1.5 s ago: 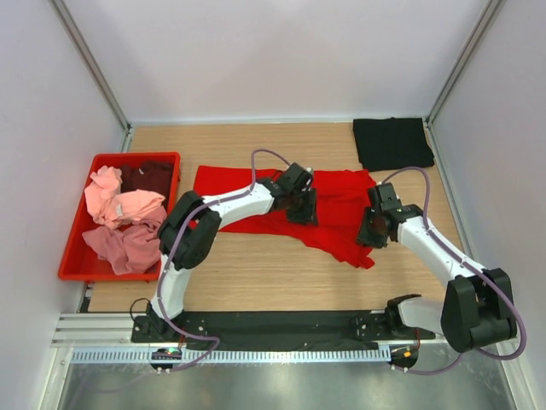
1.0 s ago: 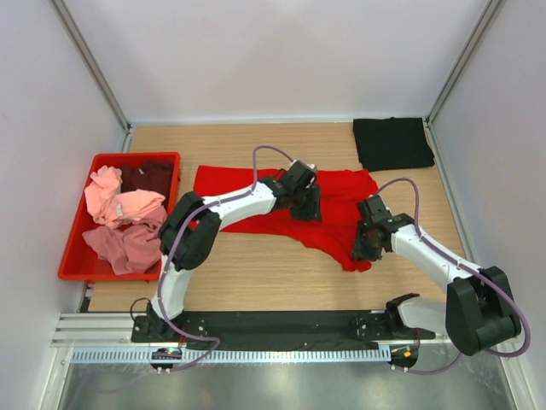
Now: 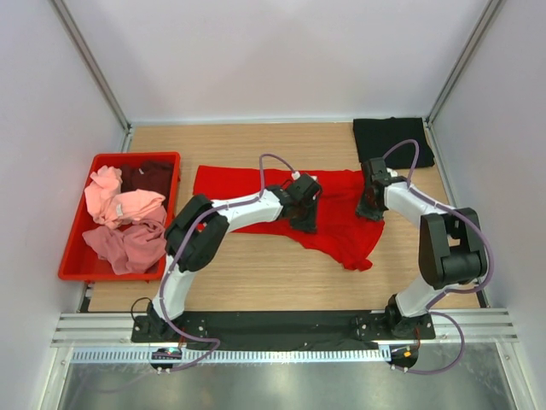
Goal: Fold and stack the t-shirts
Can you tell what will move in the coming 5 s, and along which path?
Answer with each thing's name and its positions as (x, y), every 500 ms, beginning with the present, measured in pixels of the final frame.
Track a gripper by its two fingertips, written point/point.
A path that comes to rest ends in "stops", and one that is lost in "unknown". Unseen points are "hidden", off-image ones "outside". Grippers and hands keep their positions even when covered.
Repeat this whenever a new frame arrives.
robot's left gripper: (310, 231)/(316, 231) (308, 230)/(315, 231) (305, 220)/(314, 220) (309, 219)/(317, 218) (315, 217)/(315, 217) (314, 218)/(314, 218) (314, 217)/(314, 217) (316, 222)/(316, 222) (303, 224)/(311, 224) (247, 201)/(258, 199) (209, 207)/(219, 203)
robot's right gripper: (360, 217)/(367, 219) (359, 217)/(364, 219) (360, 219)/(364, 221) (360, 220)/(365, 223) (362, 221)/(362, 221) (365, 219)/(365, 219) (367, 227)/(367, 227) (368, 239)/(368, 239) (366, 235)/(375, 238) (346, 253)/(361, 257) (341, 260)/(356, 265)

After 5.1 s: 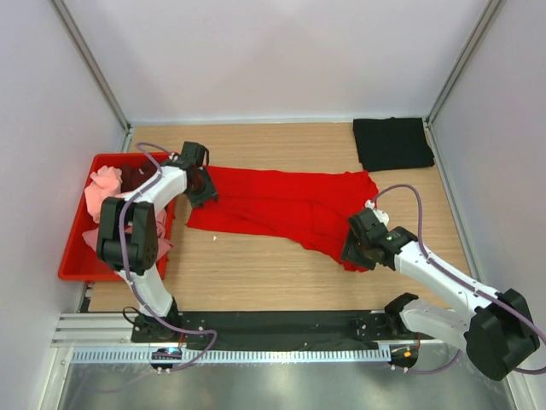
robot's left gripper: (206, 206)/(215, 201) (199, 202)/(209, 198) (196, 203)/(206, 199) (199, 190)/(209, 185) (204, 190)/(214, 185) (199, 190)/(210, 185) (195, 195)/(204, 191) (192, 200)/(202, 197) stops
robot's right gripper: (342, 258)/(355, 263) (353, 251)/(354, 251) (362, 236)/(365, 237) (366, 234)/(374, 238) (335, 257)/(348, 259) (341, 259)/(341, 259) (342, 225)/(342, 225) (348, 208)/(350, 207) (350, 215)/(363, 218) (366, 233)/(374, 240) (362, 238)/(368, 245)

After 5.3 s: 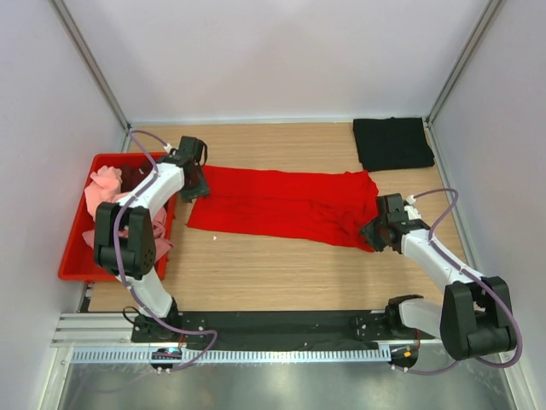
robot's right gripper: (361, 234)/(367, 241) (368, 224)/(368, 224) (374, 204)/(374, 204) (361, 192)/(374, 198) (350, 202)/(363, 207) (341, 208)/(354, 211) (340, 208)/(352, 211) (337, 209)/(348, 211) (346, 209)/(346, 209) (346, 195)/(346, 195) (345, 190)/(345, 190)

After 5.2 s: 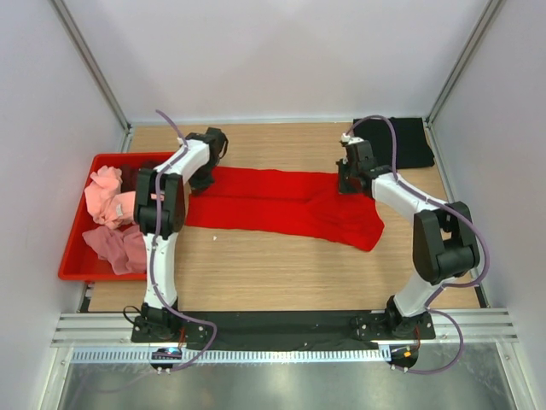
robot's left gripper: (194, 195)/(194, 195) (194, 195)/(194, 195) (199, 188)/(209, 186) (286, 180)/(296, 179) (318, 174)/(327, 174) (328, 182)/(333, 181) (331, 178)/(331, 178) (333, 170)/(333, 170) (332, 172)/(332, 172) (325, 176)/(325, 176) (318, 169)/(318, 169)
robot's right gripper: (341, 188)/(341, 188) (337, 182)/(337, 182) (334, 176)/(349, 176) (357, 183)/(368, 186) (353, 189)/(361, 194) (359, 177)/(366, 182) (364, 183)/(372, 188) (364, 197)/(371, 201) (366, 193)/(368, 194) (367, 189)/(367, 189) (364, 176)/(364, 176)

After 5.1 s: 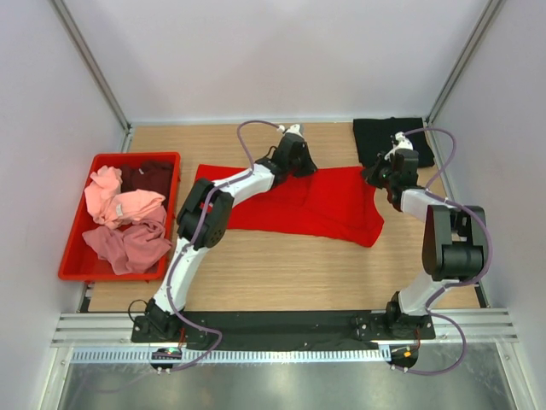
red t-shirt: (288, 202) (288, 202) (288, 202) (288, 203) (288, 203) (294, 204) (299, 205) (299, 205) (298, 206) (293, 210) (289, 214)
robot's left gripper: (316, 169)/(316, 169) (309, 170)/(309, 170) (305, 168)/(308, 167) (284, 161)/(296, 159) (245, 214)/(260, 213) (229, 227)/(244, 224) (216, 240)/(228, 239) (212, 222)/(212, 222) (201, 233)/(201, 233) (192, 250)/(192, 250) (198, 221)/(203, 218)
robot's right gripper: (363, 172)/(363, 172) (357, 174)/(357, 174) (354, 168)/(356, 169) (351, 179)/(354, 181) (363, 228)/(365, 229) (381, 230)/(384, 231) (385, 208)/(390, 210) (380, 204)/(384, 206) (375, 201)/(379, 204) (371, 208)/(376, 211) (356, 207)/(365, 216)

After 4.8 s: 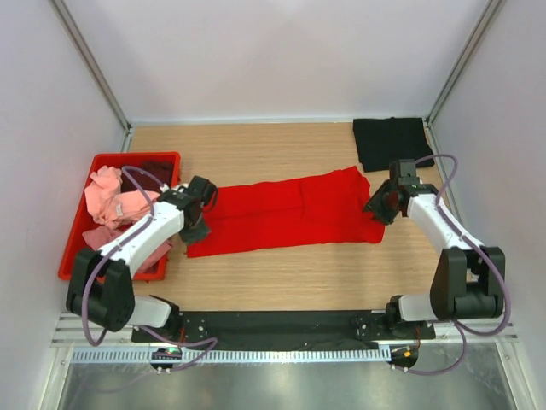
red t-shirt: (289, 214) (289, 214) (284, 206) (266, 192) (263, 190) (265, 195) (268, 203) (270, 206) (273, 202) (276, 197) (276, 197)
robot's left gripper: (193, 242)/(197, 240) (194, 211)/(203, 207) (195, 223)/(204, 220) (209, 236)/(216, 236) (220, 246)/(227, 246) (233, 254)/(239, 253) (247, 268)/(253, 268) (247, 275)/(254, 275) (267, 274)/(276, 274) (282, 257)/(295, 256) (220, 222)/(232, 216)
robot's right gripper: (364, 211)/(372, 218) (345, 195)/(353, 206) (330, 177)/(339, 186) (301, 149)/(310, 156) (297, 144)/(308, 149) (331, 135)/(343, 142) (335, 175)/(344, 183) (336, 162)/(341, 167) (333, 145)/(334, 146) (332, 148)/(343, 156) (297, 223)/(311, 229)

